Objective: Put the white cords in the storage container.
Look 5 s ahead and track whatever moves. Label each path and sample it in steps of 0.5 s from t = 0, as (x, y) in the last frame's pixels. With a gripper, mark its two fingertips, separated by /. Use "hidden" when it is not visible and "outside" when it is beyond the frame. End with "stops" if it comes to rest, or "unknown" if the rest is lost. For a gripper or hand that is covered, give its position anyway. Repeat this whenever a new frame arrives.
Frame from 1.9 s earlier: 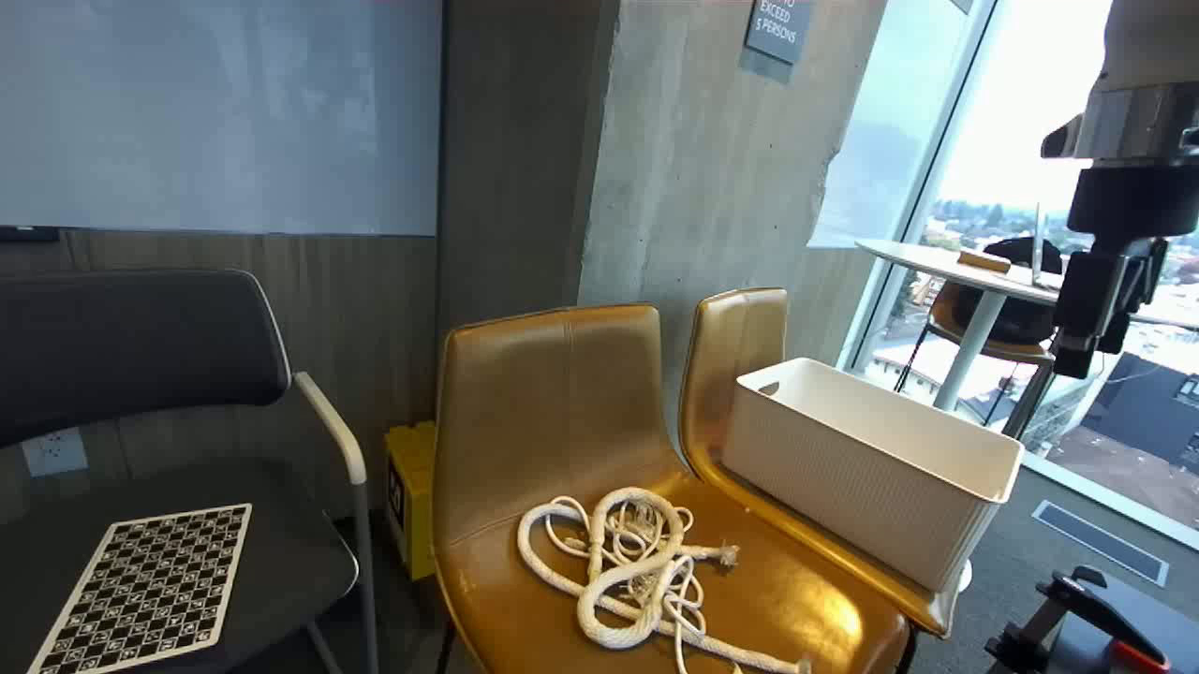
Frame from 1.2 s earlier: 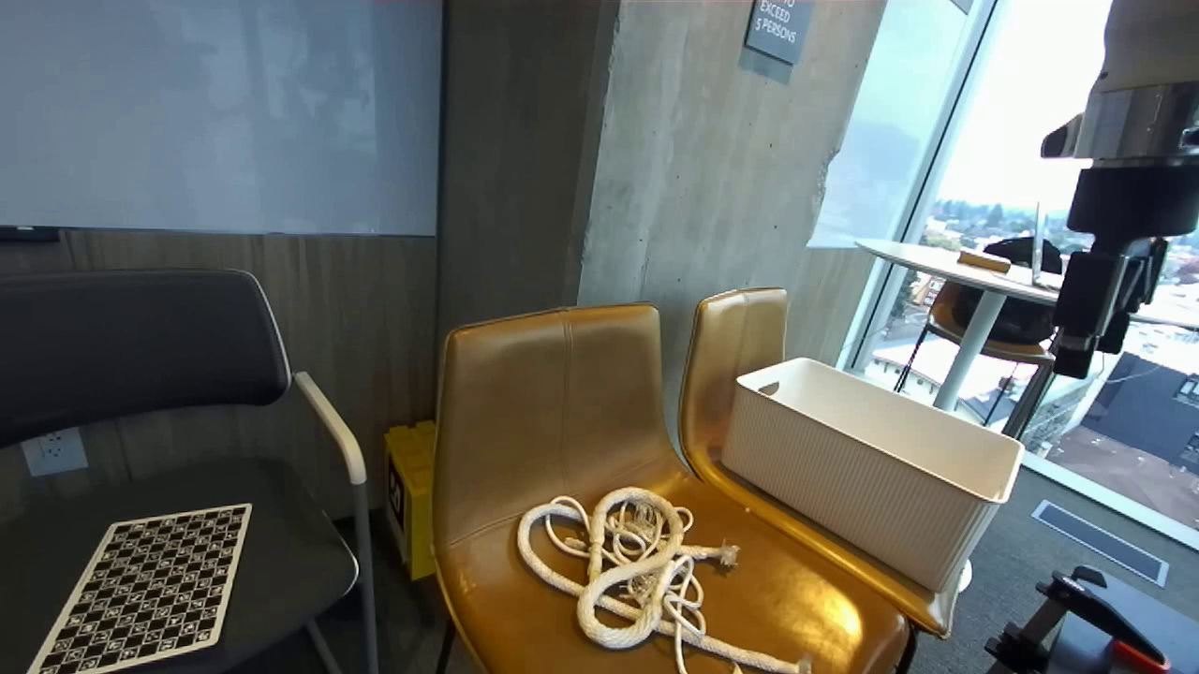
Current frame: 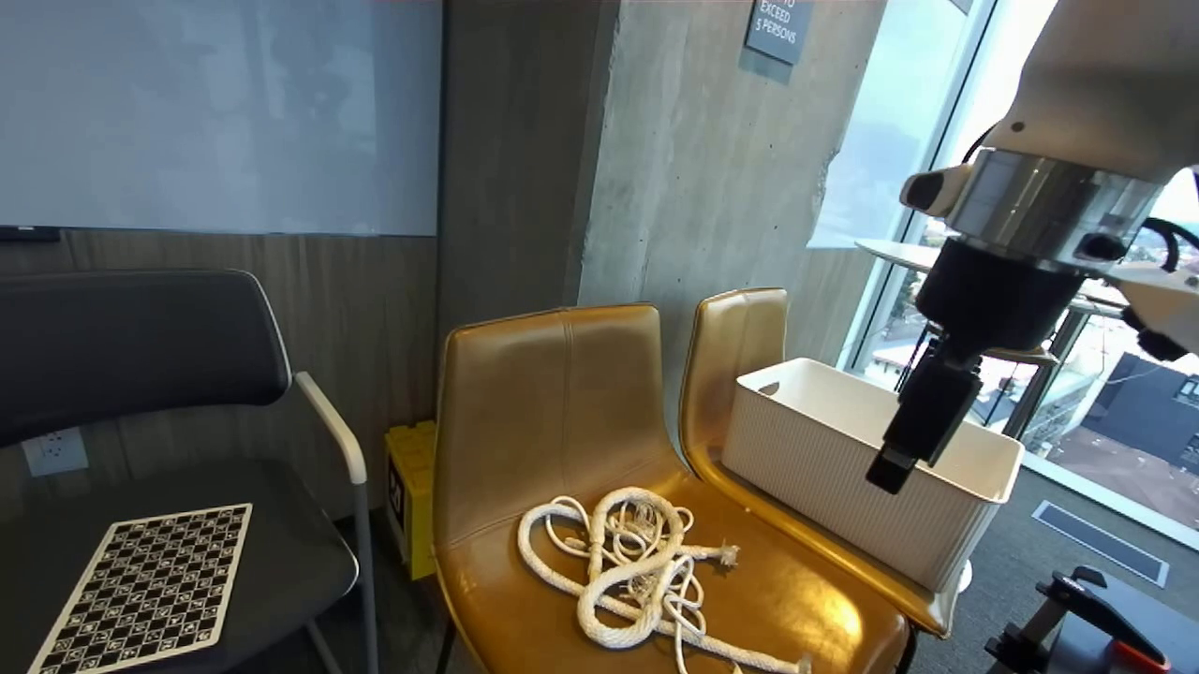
thick white rope: (631, 565) (631, 565) (631, 565) (631, 565) (634, 568) (635, 573) (633, 562) (633, 523) (659, 465) (742, 375) (854, 273)
thin white cord: (646, 567) (646, 567) (646, 567) (646, 567) (648, 568) (651, 572) (657, 571) (660, 557) (672, 524) (701, 478) (741, 450)
gripper: (901, 433)/(879, 481) (735, 436)/(697, 482) (658, 493)/(622, 545) (657, 509)/(626, 559) (675, 542)/(647, 594) (681, 573)/(660, 615) (684, 586)/(679, 597) (685, 549)/(684, 550) (707, 443)/(707, 443) (789, 330)/(789, 330) (895, 216)/(895, 216)

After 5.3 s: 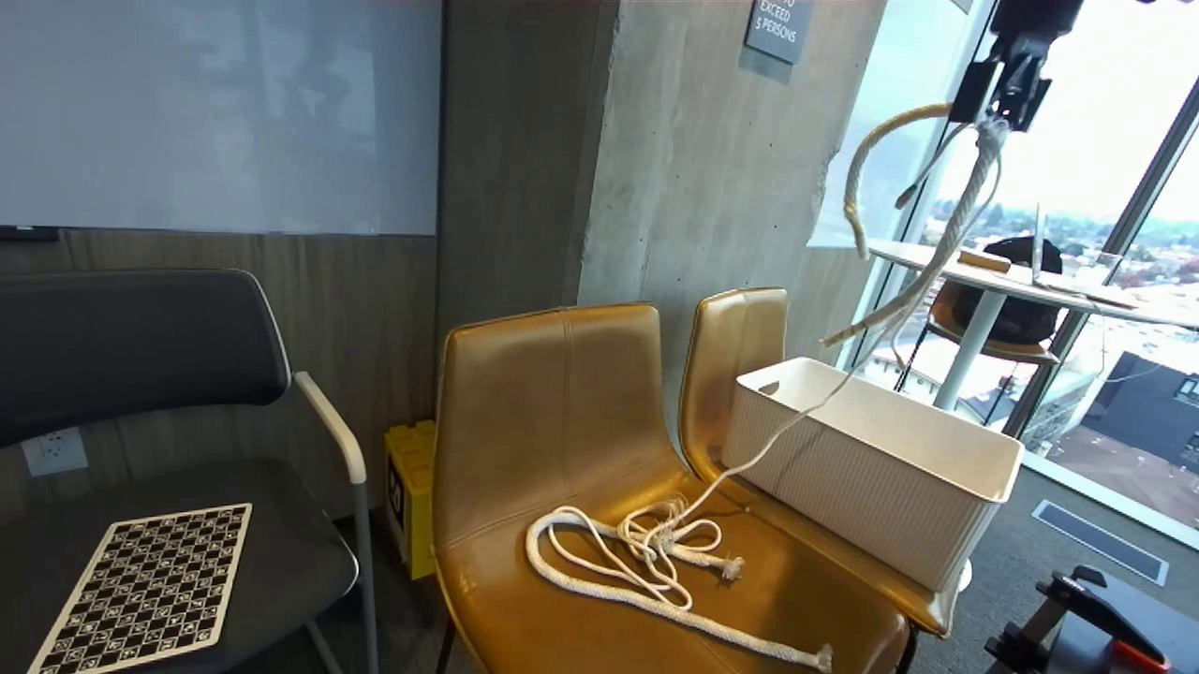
thick white rope: (920, 213) (1014, 236) (959, 292) hidden hidden hidden hidden hidden hidden hidden hidden
thin white cord: (768, 434) (814, 451) (806, 477) (786, 501) (766, 524) (753, 539) stops
gripper: (980, 160)/(980, 160) (1066, 171)/(1066, 171) (1005, 248)/(1005, 248) (971, 291)/(961, 294) (944, 326)/(929, 339) (878, 391)/(869, 427) (781, 437)/(768, 495) (709, 485)/(689, 541) (697, 573)/(680, 639) (678, 558)/(659, 619) (674, 538)/(654, 594)

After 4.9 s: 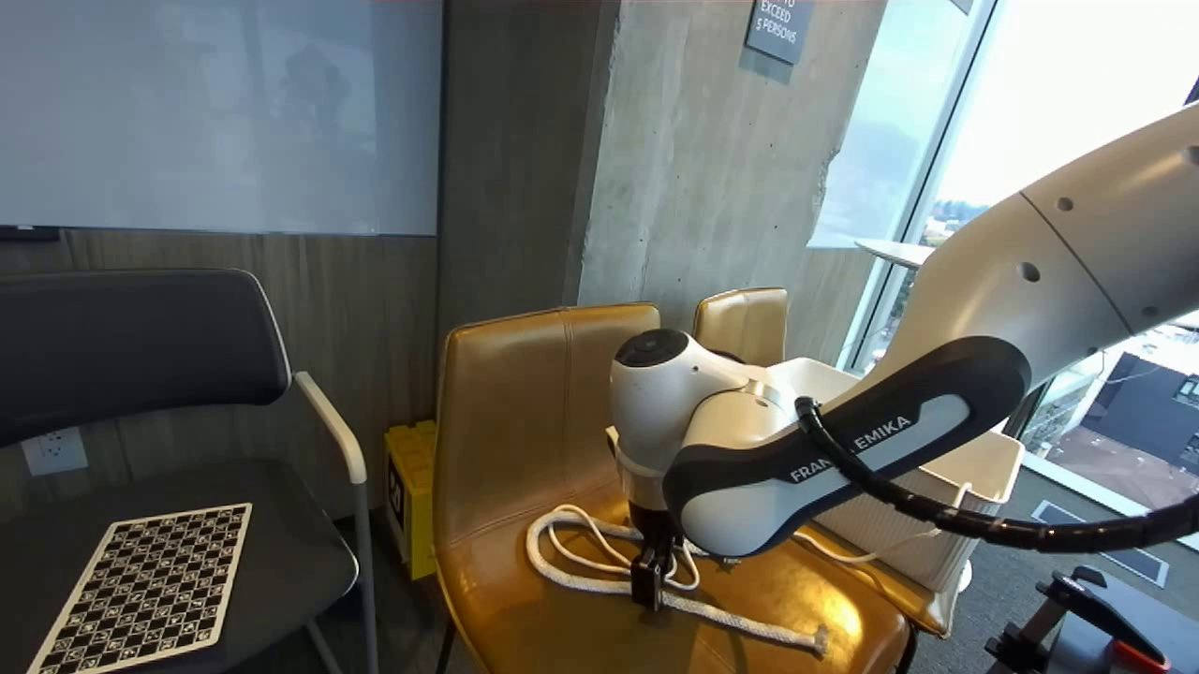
thick white rope: (658, 580) (658, 566) (659, 551) (665, 543) (669, 548) (667, 520) (698, 449) (767, 359) (866, 243) (1015, 177) (1042, 238)
thin white cord: (753, 537) (753, 534) (753, 531) (756, 530) (757, 530) (754, 512) (770, 469) (817, 395) (894, 313) (1026, 228) (1026, 277)
gripper: (675, 544)/(655, 602) (671, 523)/(651, 578) (676, 513)/(656, 566) (692, 532)/(679, 573) (695, 553)/(692, 563) (681, 493)/(681, 493) (724, 376)/(724, 376) (806, 264)/(806, 264) (929, 154)/(929, 154) (1111, 56)/(1111, 56) (1074, 144)/(1074, 144)

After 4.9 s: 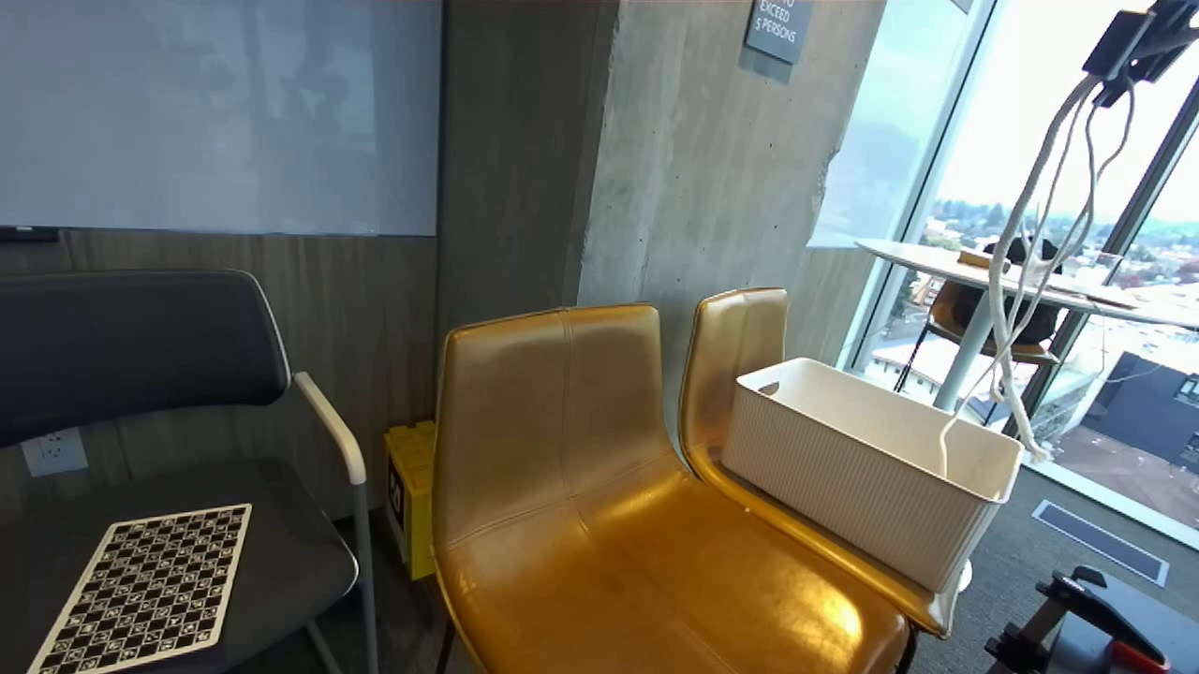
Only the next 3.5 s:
thick white rope: (1055, 225) (1005, 276) (966, 287) (927, 292) hidden hidden hidden hidden
thin white cord: (1042, 266) (982, 306) (951, 321) (920, 330) hidden hidden hidden hidden
gripper: (1099, 111)/(1099, 111) (1046, 188)/(1046, 188) (1008, 228)/(1008, 228) (963, 246)/(962, 247) (951, 261)/(933, 266) (943, 324)/(920, 335) (934, 351)/(913, 364) (934, 351)/(914, 363)

